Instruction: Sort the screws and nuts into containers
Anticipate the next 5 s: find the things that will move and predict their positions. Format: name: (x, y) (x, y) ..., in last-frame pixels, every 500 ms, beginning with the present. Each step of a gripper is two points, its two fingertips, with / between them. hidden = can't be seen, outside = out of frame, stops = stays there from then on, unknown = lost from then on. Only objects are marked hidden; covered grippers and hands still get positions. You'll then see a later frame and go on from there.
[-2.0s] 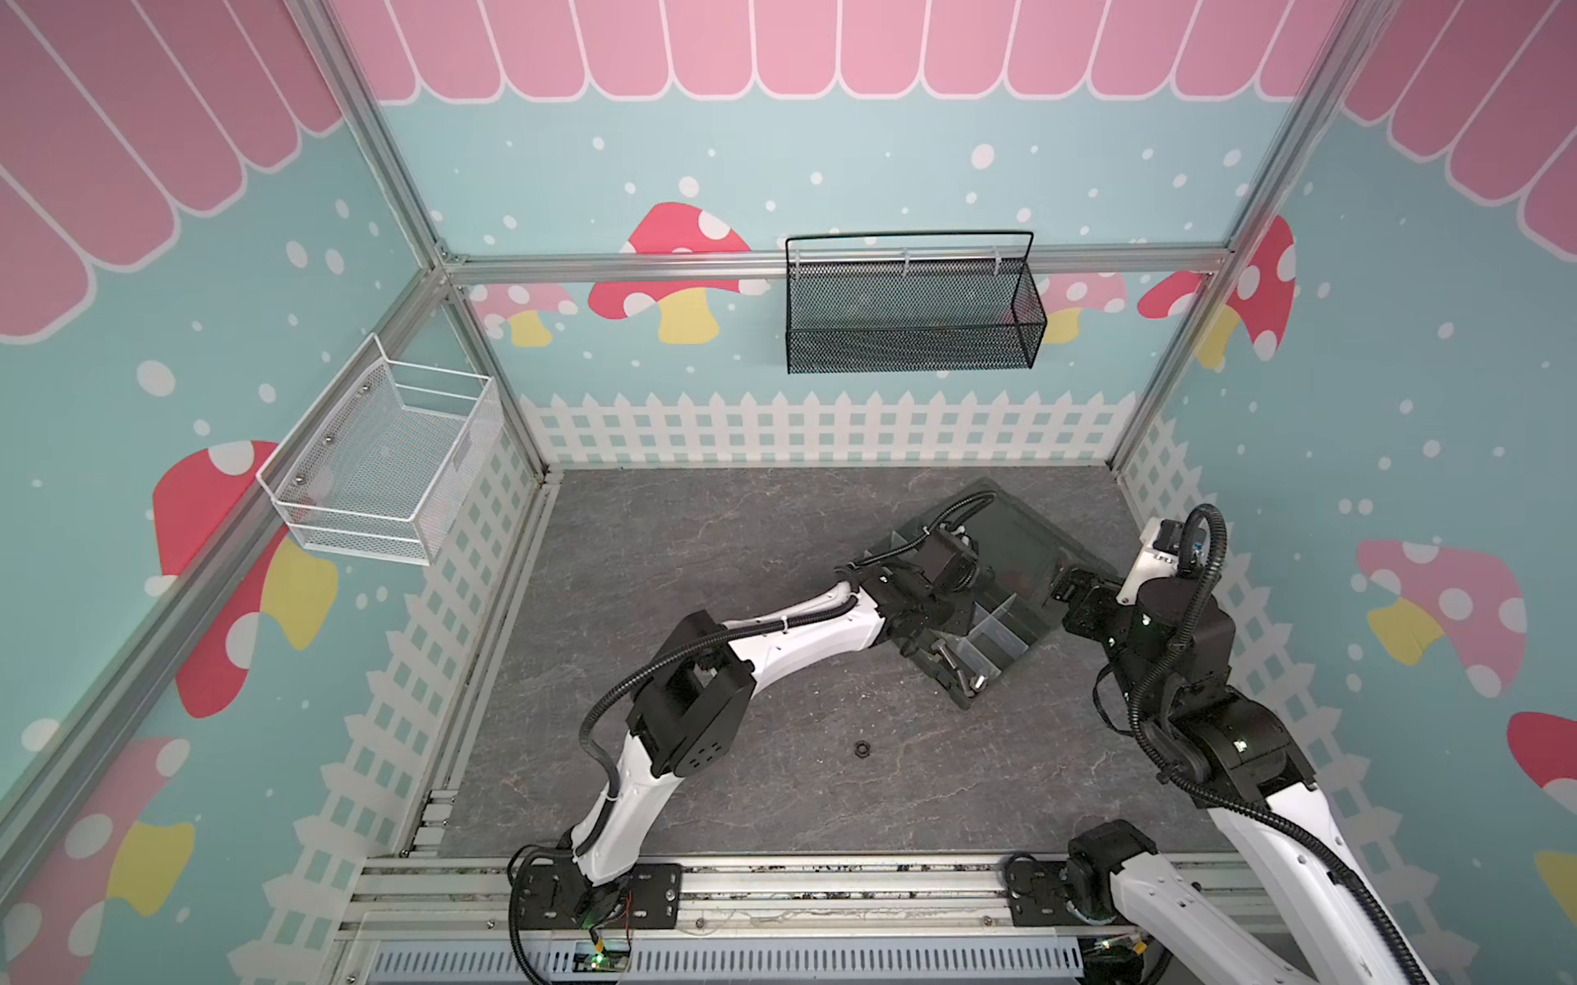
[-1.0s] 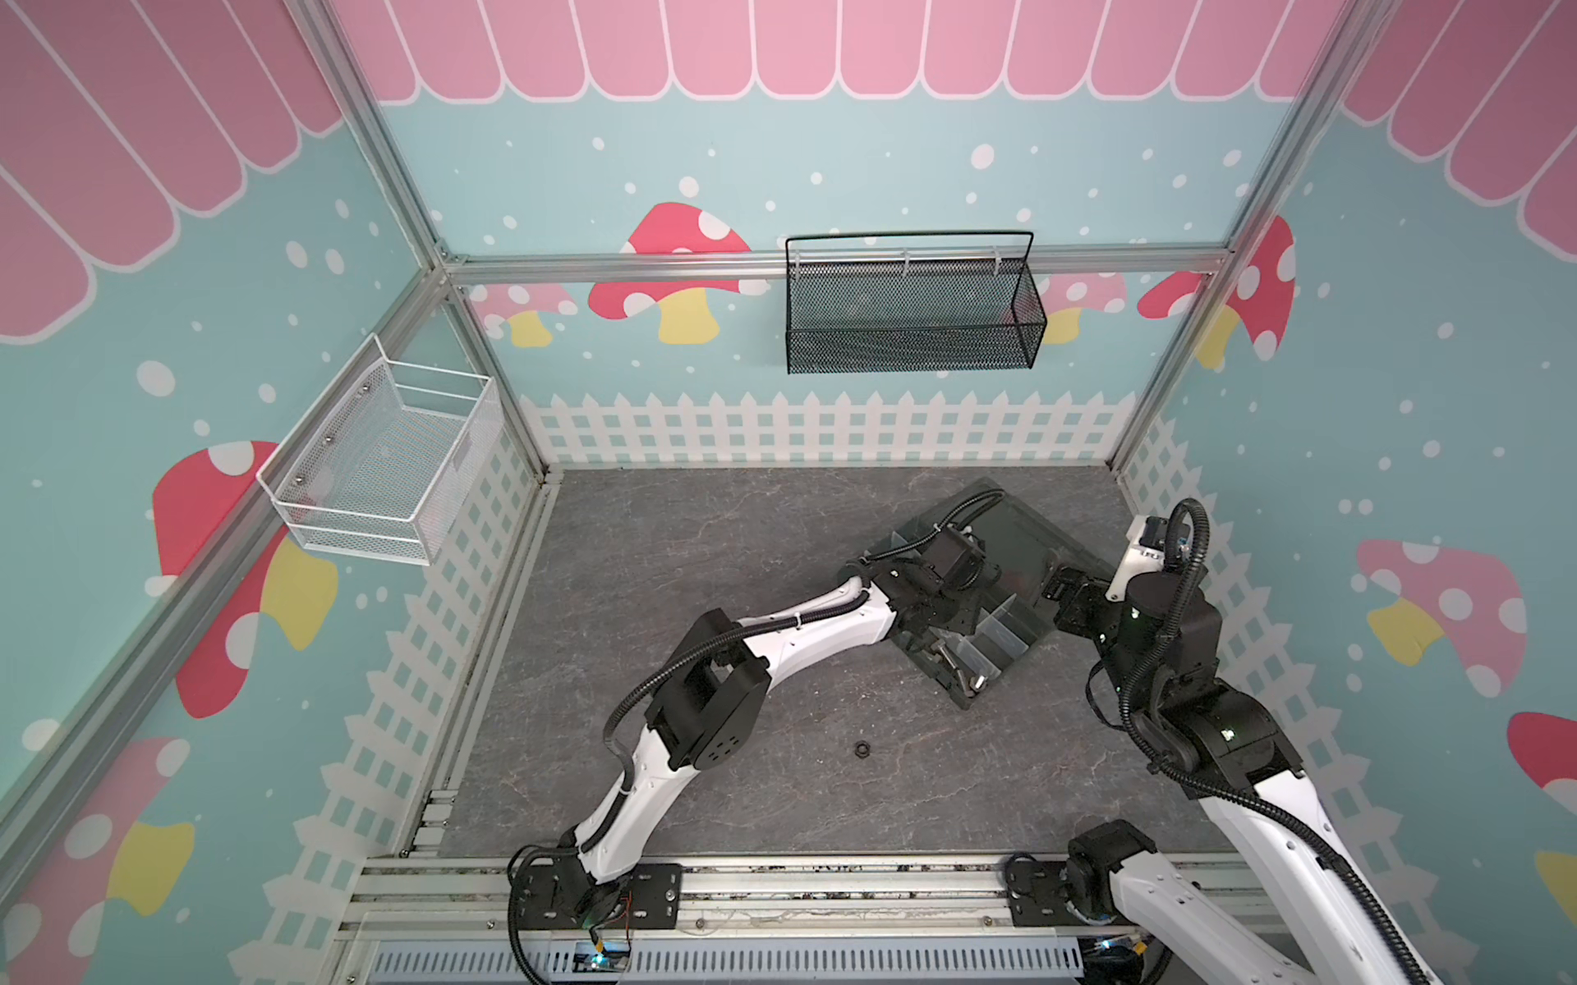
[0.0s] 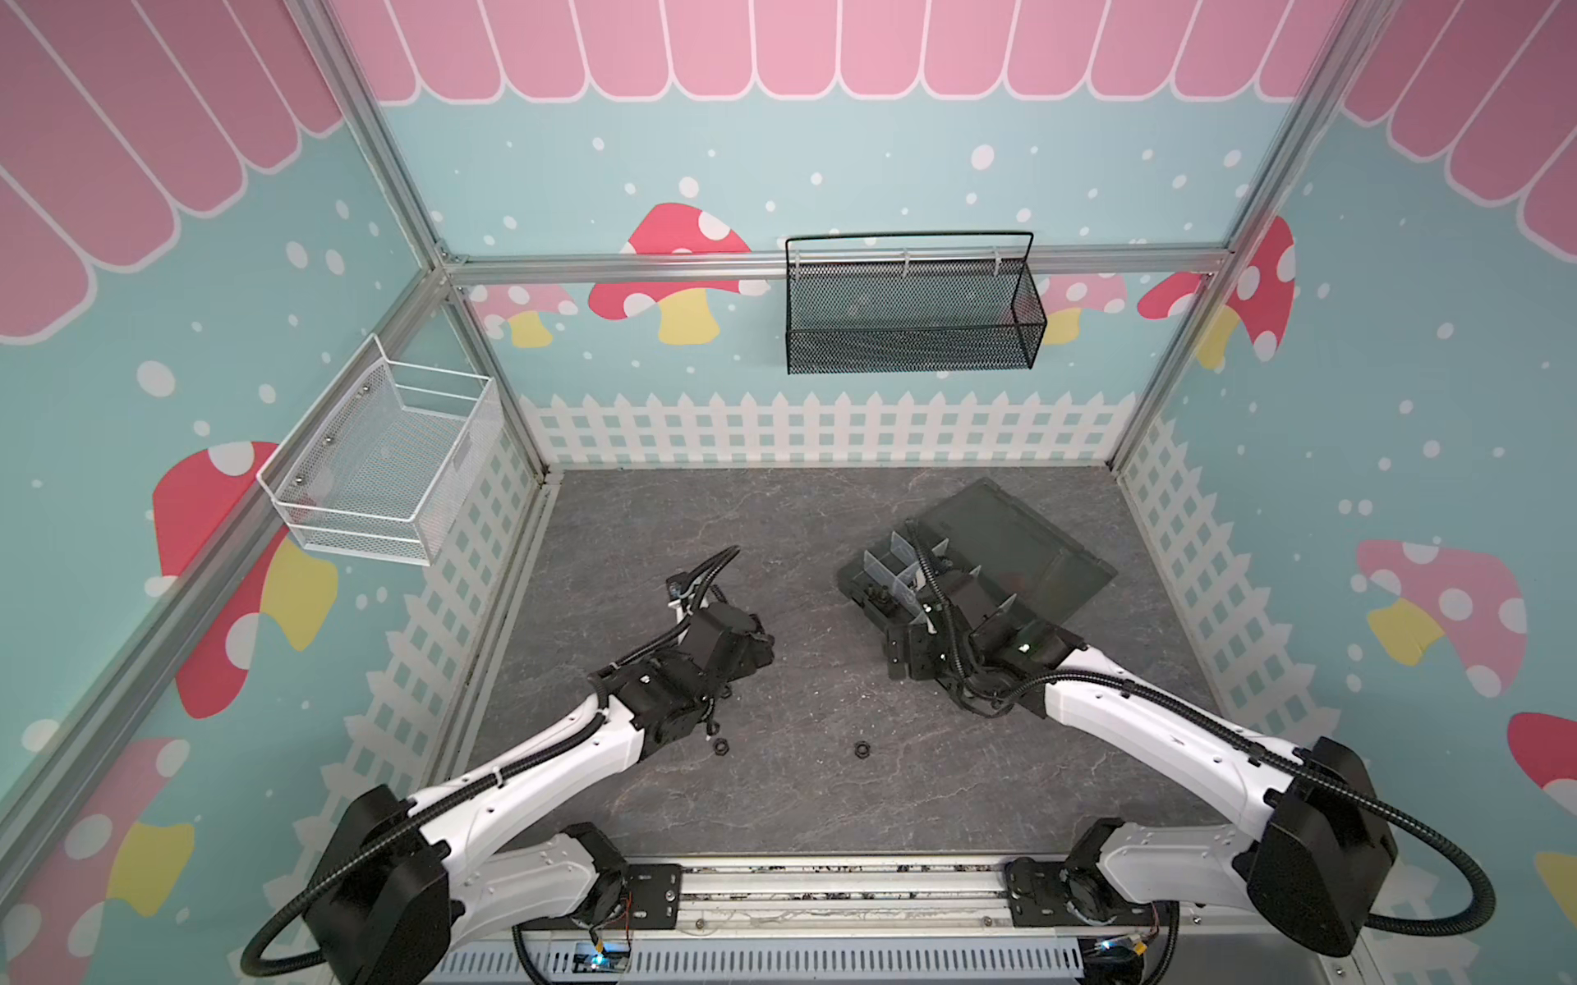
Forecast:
robot's left gripper: (698, 644)/(758, 624) (637, 677)/(686, 639) stops
robot's right gripper: (885, 645)/(946, 638) (850, 744)/(891, 727) (847, 759)/(877, 744) (856, 753)/(878, 742) (865, 753)/(881, 746) (867, 751)/(878, 746) (910, 673)/(921, 670) (993, 633)/(1005, 634) (1001, 648)/(1012, 649) (994, 648)/(1017, 650) (940, 601)/(965, 598)

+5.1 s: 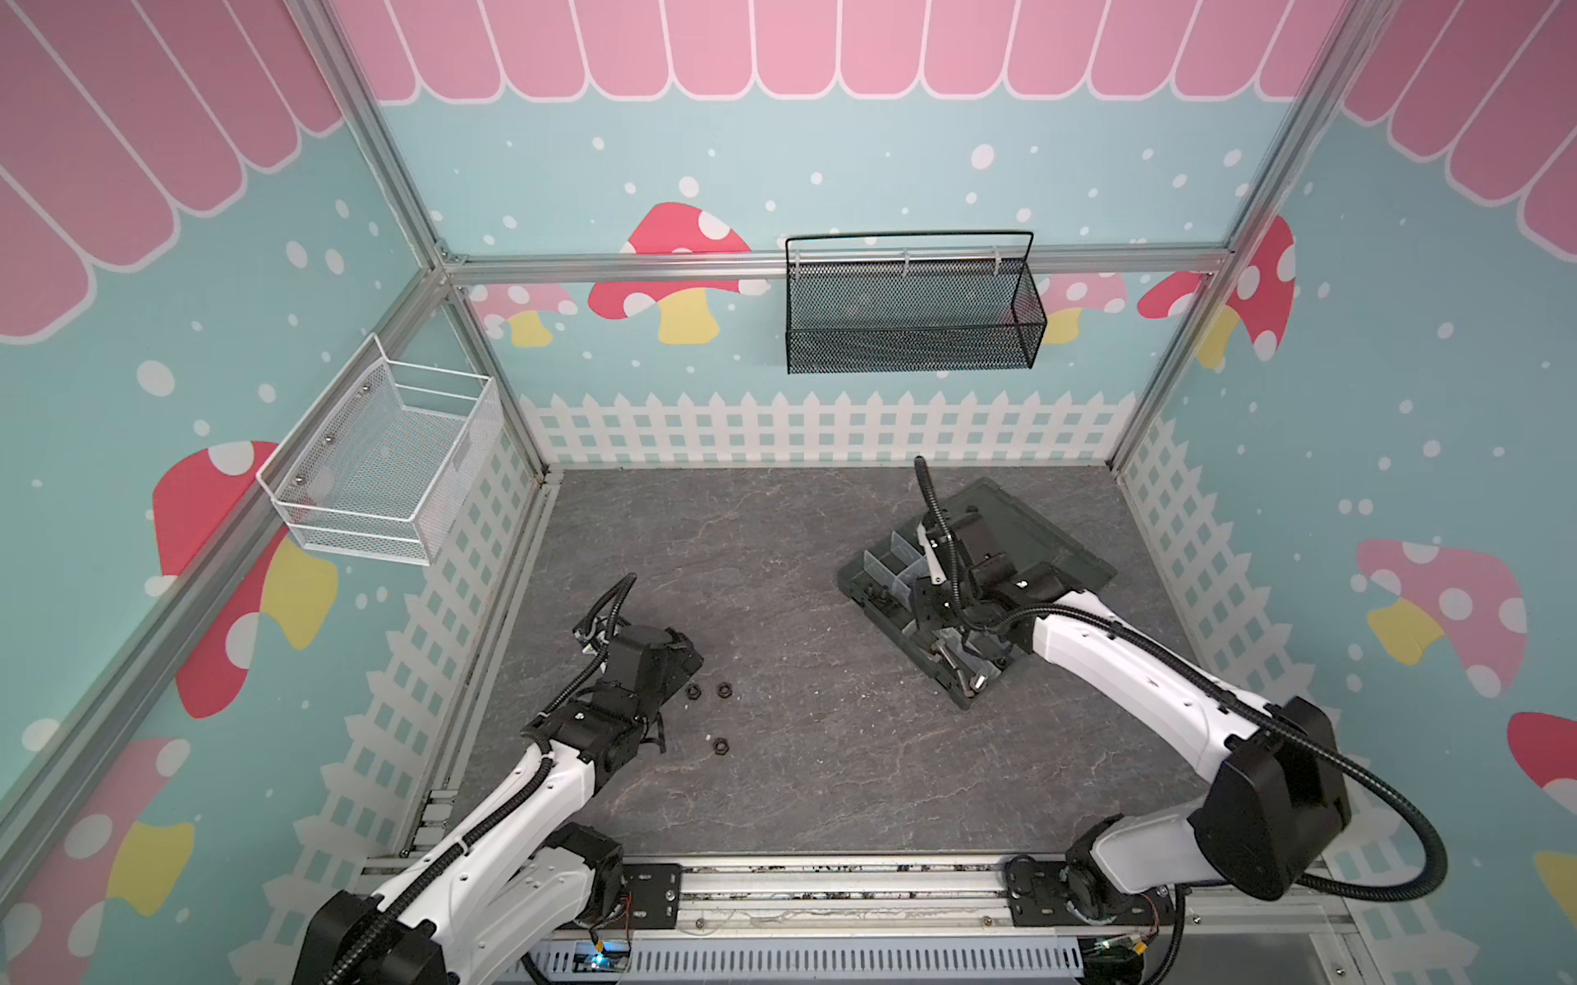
robot's left gripper: (638, 682)/(684, 639) (611, 698)/(651, 647) (606, 714)/(645, 662) (606, 716)/(644, 664) (607, 719)/(644, 666) (608, 719)/(645, 666) (611, 718)/(648, 666) (636, 693)/(683, 651) (672, 673)/(725, 643) (678, 672)/(732, 646) (686, 677)/(733, 659)
robot's right gripper: (911, 601)/(936, 597) (765, 654)/(787, 640) (717, 695)/(738, 675) (716, 699)/(735, 680) (719, 696)/(730, 685) (721, 694)/(730, 686) (771, 674)/(781, 667) (880, 631)/(892, 628) (988, 651)/(1001, 652) (1000, 647)/(1012, 648) (990, 643)/(1022, 647)

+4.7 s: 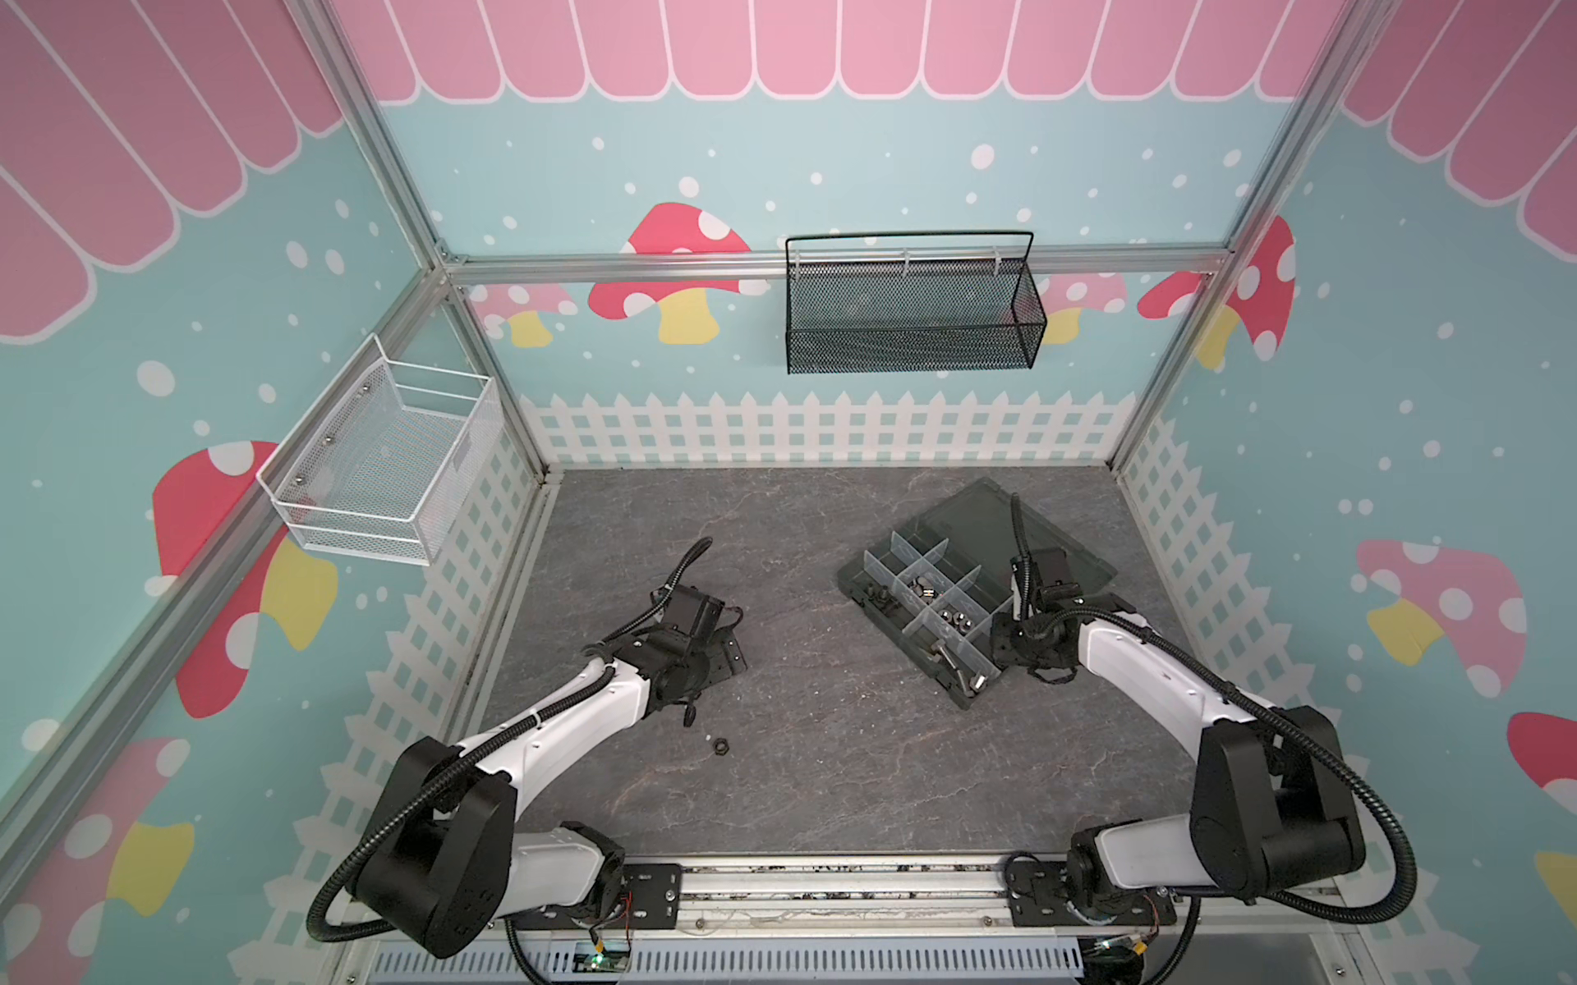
robot's left gripper: (681, 676)/(734, 653) (688, 679)/(729, 663) (676, 684)/(715, 668) (678, 694)/(707, 683) (681, 692)/(702, 685) (692, 694)/(710, 688) stops
robot's right gripper: (999, 647)/(1016, 649) (988, 634)/(1025, 639) (987, 603)/(1042, 611) (994, 593)/(1057, 605) stops

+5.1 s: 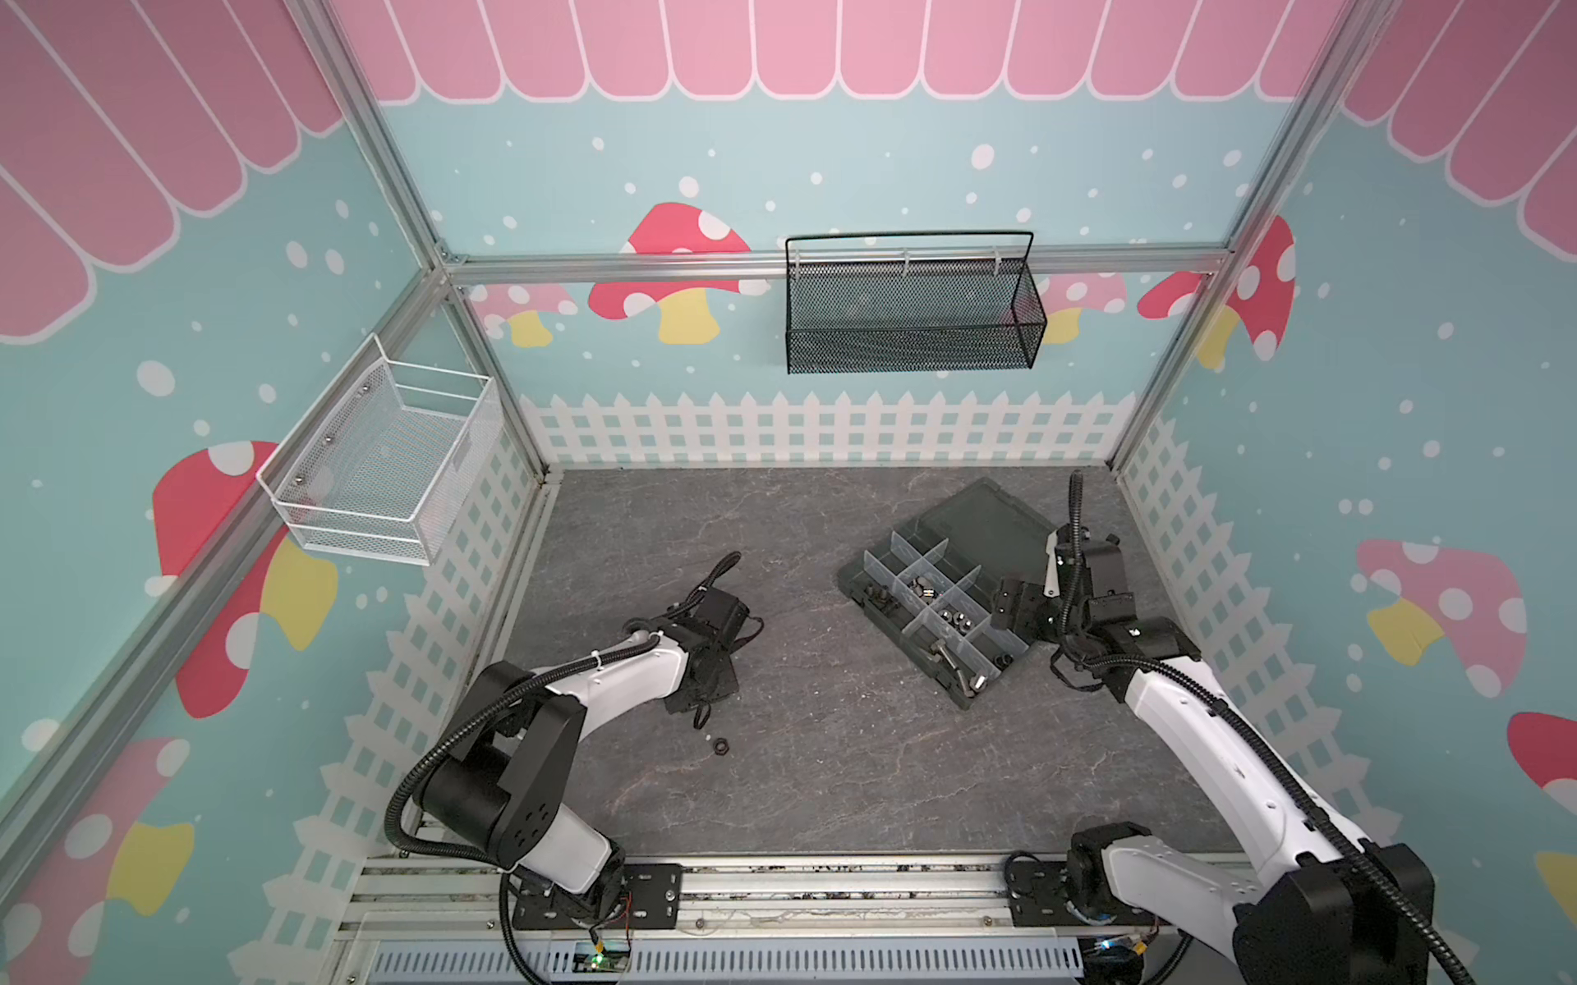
robot's left gripper: (696, 695)/(714, 689) (700, 693)/(712, 689) (710, 696)/(721, 694) (842, 638)/(852, 640) (964, 623)/(973, 627) (991, 629)/(1005, 635) (983, 632)/(1008, 641) (892, 635)/(924, 643) (733, 712)/(781, 711) (691, 741)/(727, 736) (704, 746)/(734, 741)
robot's right gripper: (995, 596)/(1057, 609) (995, 599)/(1058, 612) (995, 599)/(1058, 613) (1027, 581)/(1093, 599) (1090, 568)/(1162, 597) (1097, 565)/(1167, 596) (1089, 565)/(1159, 594) (1087, 563)/(1157, 593) (1073, 569)/(1142, 596) stops

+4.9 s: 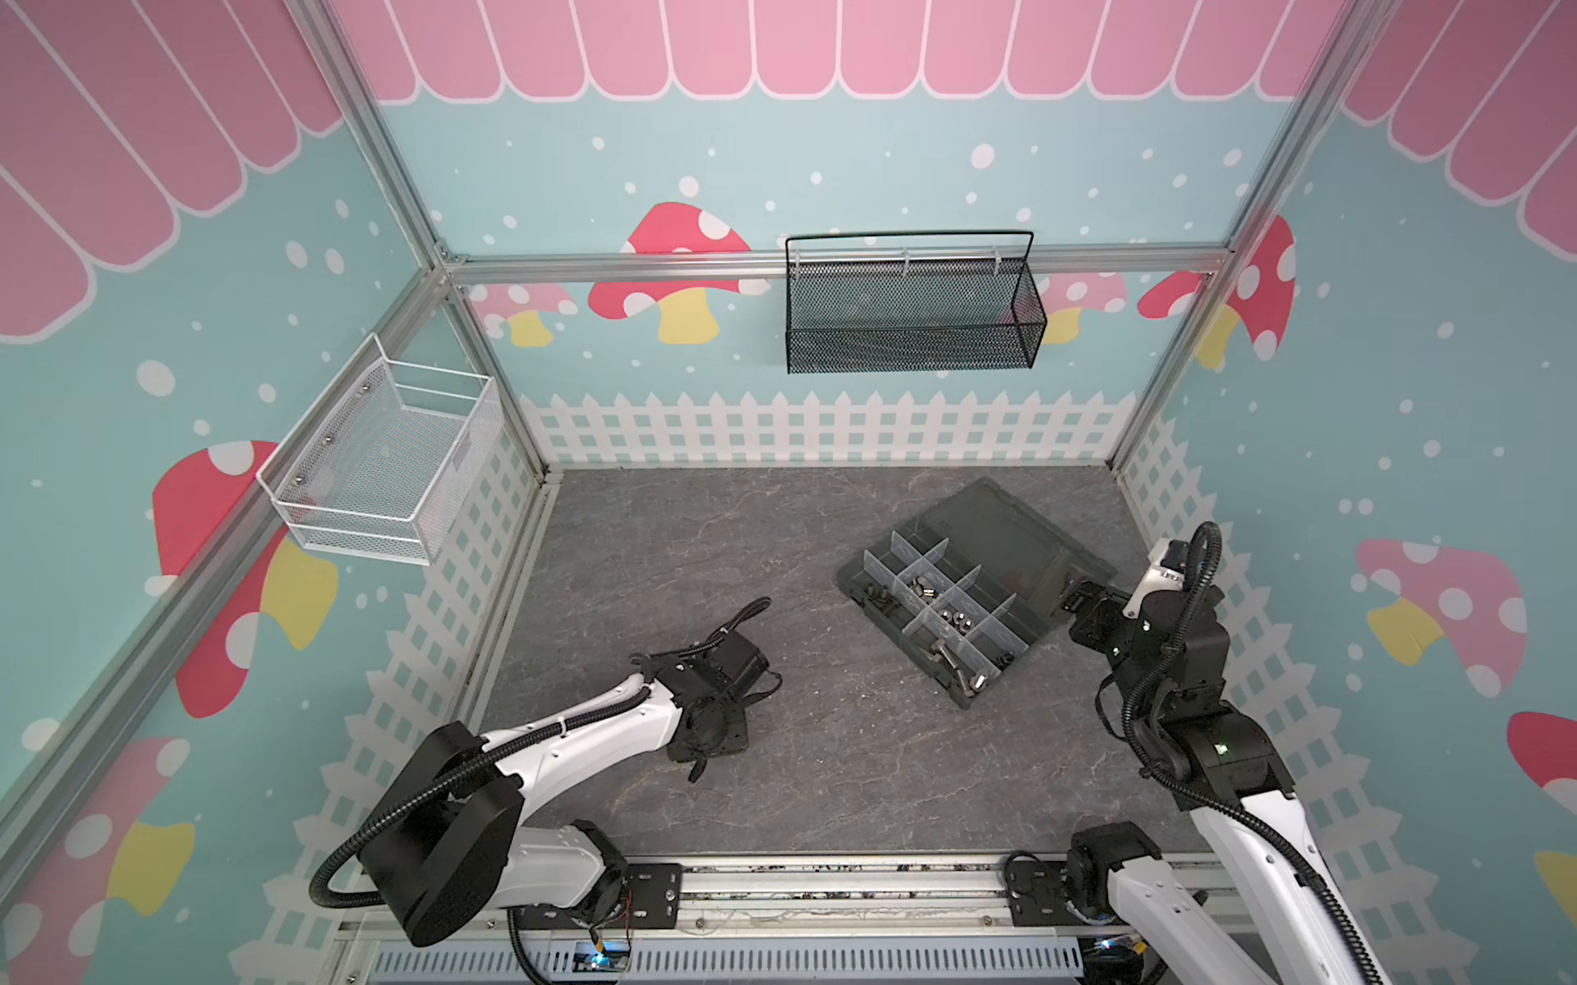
robot's left gripper: (702, 744)/(733, 739) (708, 752)/(733, 747) (715, 746)/(733, 743) (718, 746)/(729, 744) (739, 707)/(749, 707) (855, 641)/(865, 642) (965, 618)/(975, 619) (988, 628)/(1008, 630) (958, 636)/(984, 639) (801, 636)/(861, 641) (611, 640)/(677, 618)
robot's right gripper: (1070, 568)/(1137, 596) (1065, 567)/(1133, 595) (1064, 567)/(1131, 595) (1063, 569)/(1129, 597) (1060, 569)/(1125, 597) (1049, 561)/(1111, 586) (1058, 551)/(1120, 576) (1060, 549)/(1120, 575) (1050, 550)/(1111, 575) (1042, 554)/(1102, 580) (1053, 576)/(1116, 607)

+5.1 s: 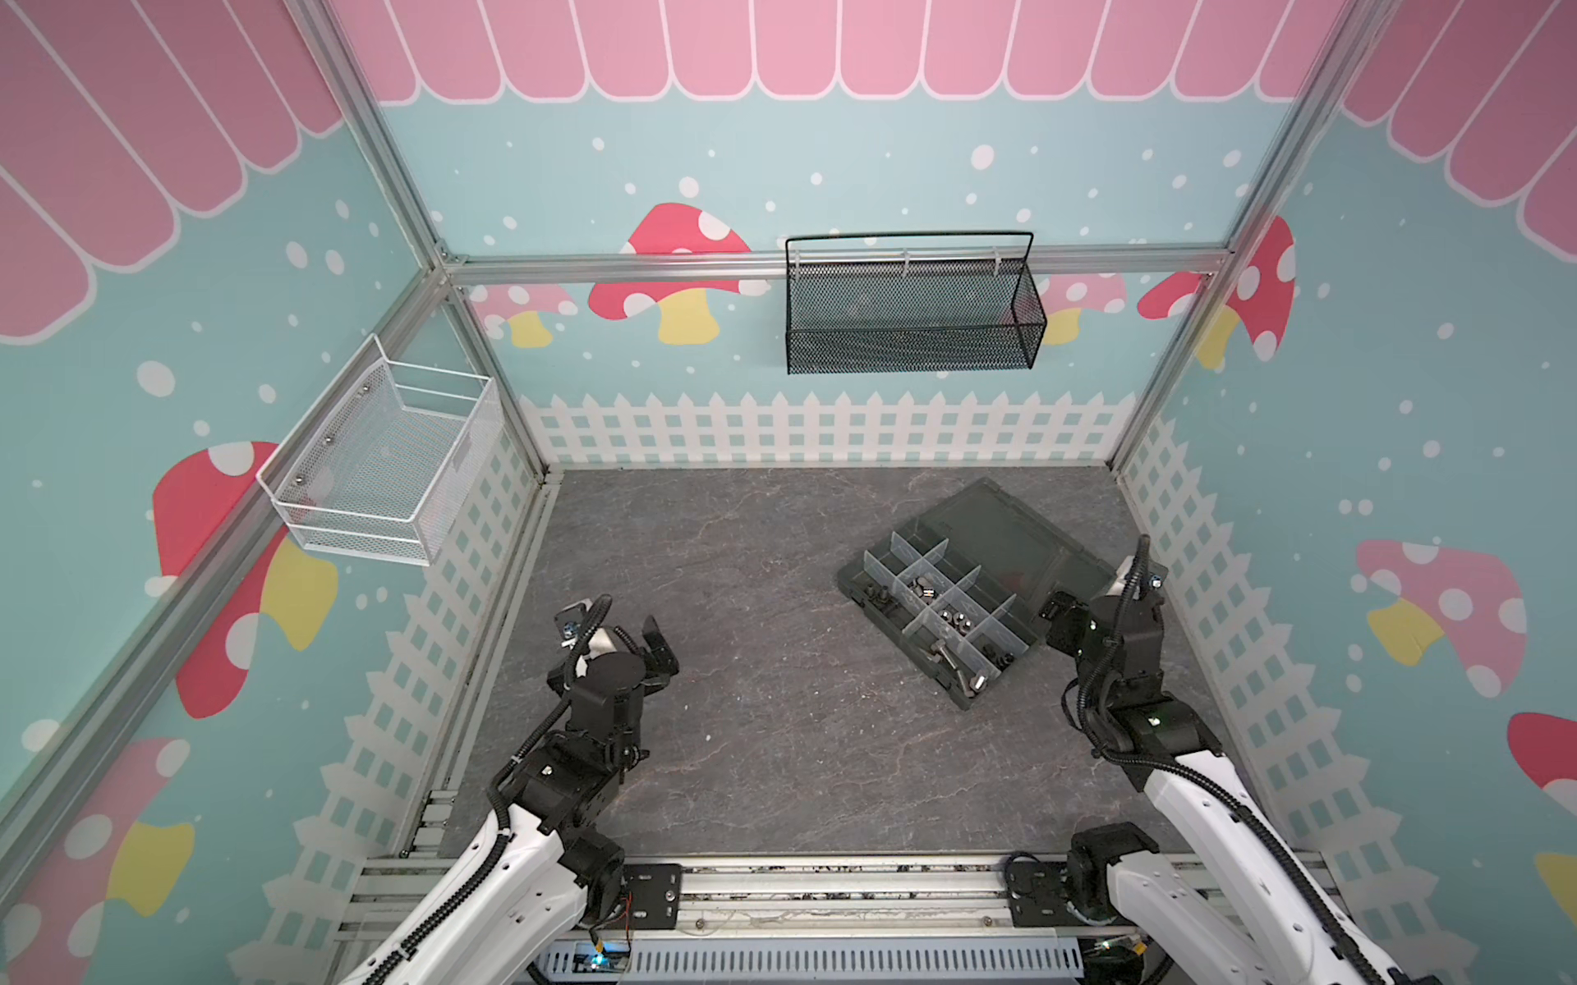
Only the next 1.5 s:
robot's left gripper: (585, 646)/(652, 620) (546, 644)/(610, 616) (568, 616)/(628, 595) (598, 580)/(657, 572)

